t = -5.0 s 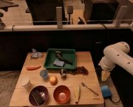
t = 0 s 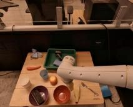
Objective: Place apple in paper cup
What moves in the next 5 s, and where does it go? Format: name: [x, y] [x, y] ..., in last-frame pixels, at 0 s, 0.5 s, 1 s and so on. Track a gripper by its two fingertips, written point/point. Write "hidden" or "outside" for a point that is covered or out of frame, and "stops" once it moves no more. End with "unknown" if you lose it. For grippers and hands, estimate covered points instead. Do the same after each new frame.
robot's right gripper: [70, 89]/[61, 76] [68, 88]/[58, 76] [66, 87]/[56, 76] [66, 87]/[55, 76] [65, 86]/[54, 76] [64, 85]/[53, 76] [63, 85]/[52, 76] [62, 85]/[51, 76] [62, 84]/[50, 76] [63, 80]/[51, 71] [62, 80]/[51, 72]

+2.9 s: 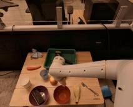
red-yellow apple: [53, 80] [53, 80] [53, 80] [53, 80] [53, 80] [53, 80] [52, 81] [52, 81] [51, 81] [50, 82] [50, 82]
robot's right gripper: [63, 85]/[52, 76] [62, 85]/[51, 76] [62, 84]/[50, 76] [63, 80]/[51, 72] [63, 80]/[51, 72] [61, 80]/[49, 73] [58, 82]/[47, 75] [58, 83]/[46, 77] [56, 84]/[46, 80] [51, 84]/[49, 82] [49, 84]/[48, 83]

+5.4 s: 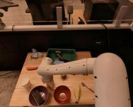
red-yellow apple: [49, 82] [47, 84] [46, 84] [43, 83] [40, 81] [36, 80] [32, 79] [27, 78] [23, 78] [21, 78] [22, 80]
purple bowl: [39, 96] [38, 97] [37, 98] stops
black rectangular packet: [38, 97] [37, 99] [36, 100] stops
robot's right gripper: [48, 85]/[45, 83] [48, 87]/[41, 85] [50, 90]/[36, 86] [45, 86]/[37, 84] [38, 84]/[37, 84] [35, 83]/[34, 82] [30, 81]/[29, 81] [24, 80]/[23, 80] [22, 81]/[17, 81] [27, 80]/[9, 82] [28, 80]/[9, 82]

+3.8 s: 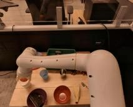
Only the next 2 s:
red-yellow apple: [24, 78] [21, 78] [21, 78] [23, 81] [23, 81]
robot's right gripper: [22, 81]/[20, 81] [24, 81]/[11, 82] [28, 80]/[9, 82] [29, 80]/[10, 82] [29, 80]/[10, 82]

